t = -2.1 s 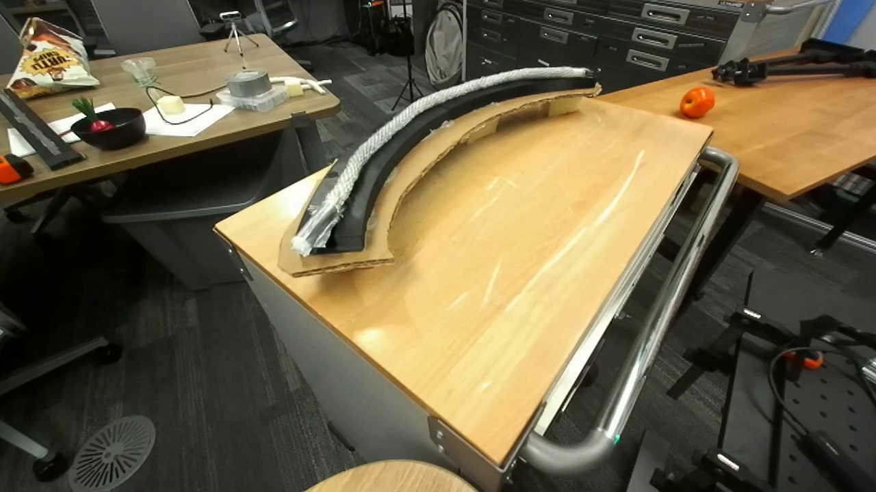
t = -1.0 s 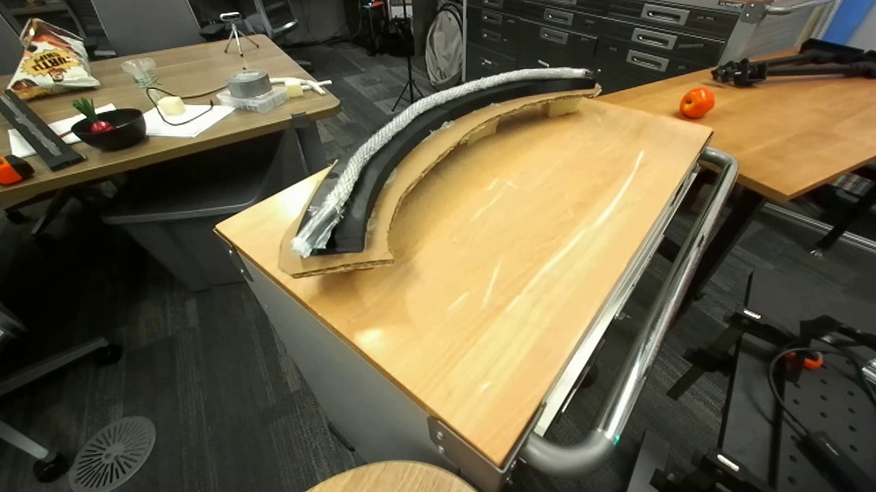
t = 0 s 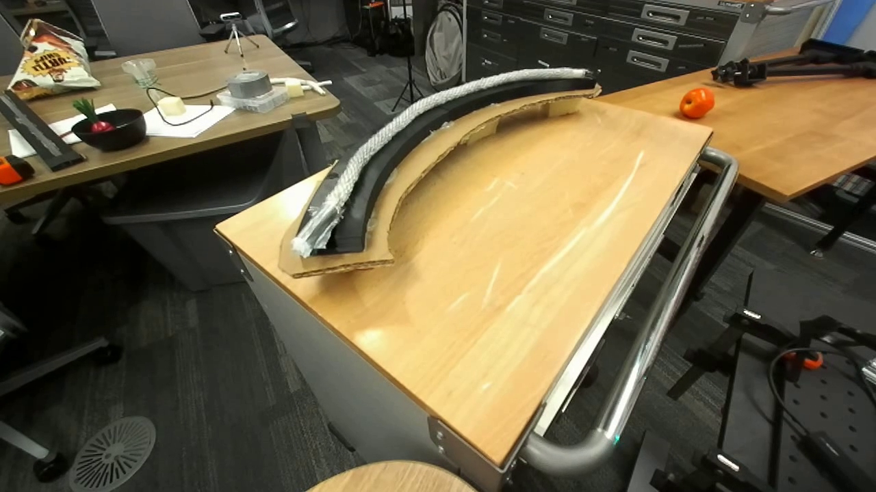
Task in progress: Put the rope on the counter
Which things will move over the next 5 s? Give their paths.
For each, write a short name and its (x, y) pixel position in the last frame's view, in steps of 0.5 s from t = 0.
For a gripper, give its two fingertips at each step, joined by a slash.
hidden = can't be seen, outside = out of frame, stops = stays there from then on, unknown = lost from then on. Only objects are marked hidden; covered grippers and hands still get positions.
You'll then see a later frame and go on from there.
gripper: outside outside outside outside outside/(569, 1) (359, 69)/(447, 106) (352, 66)/(438, 103) (295, 145)/(366, 172) (295, 201)/(335, 212) (325, 202)/(331, 204) (335, 177)/(342, 179)

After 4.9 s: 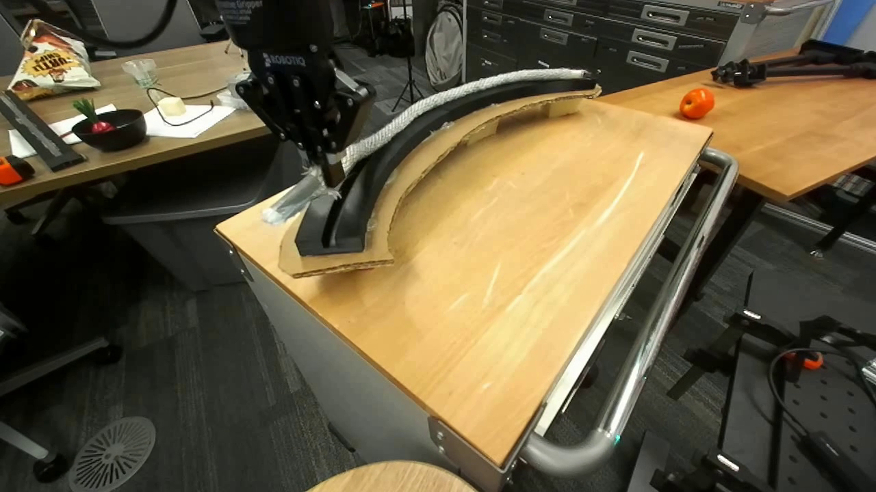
white braided rope: (412, 111) (439, 132) (472, 167) stops
gripper: (329, 181)/(336, 182) (428, 239)/(436, 240) (452, 287)/(474, 293) (450, 195)/(515, 222) (442, 192)/(505, 225) (506, 64)/(549, 101) (545, 65)/(590, 95) (533, 34)/(576, 69) (524, 48)/(570, 78) (524, 36)/(566, 55) (517, 59)/(551, 75)

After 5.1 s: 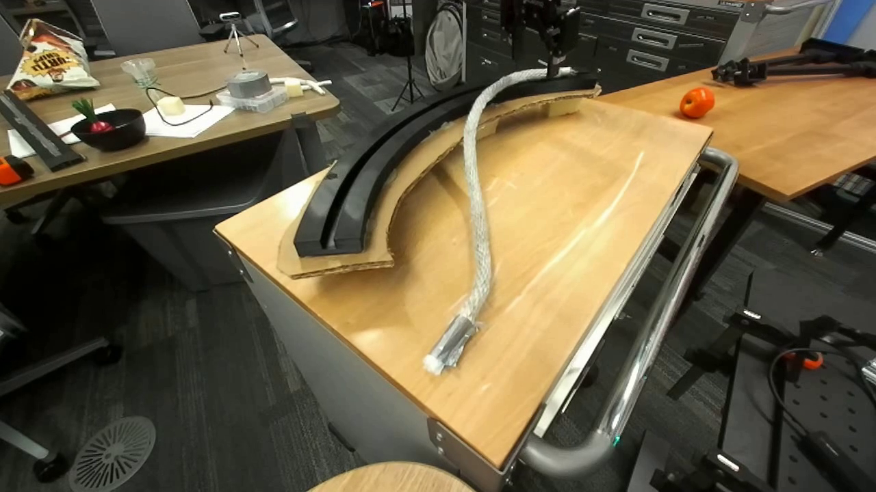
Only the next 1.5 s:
gripper: (518, 62)/(551, 77) (530, 78)/(544, 85) (535, 81)/(539, 84) (588, 93)/(591, 95)

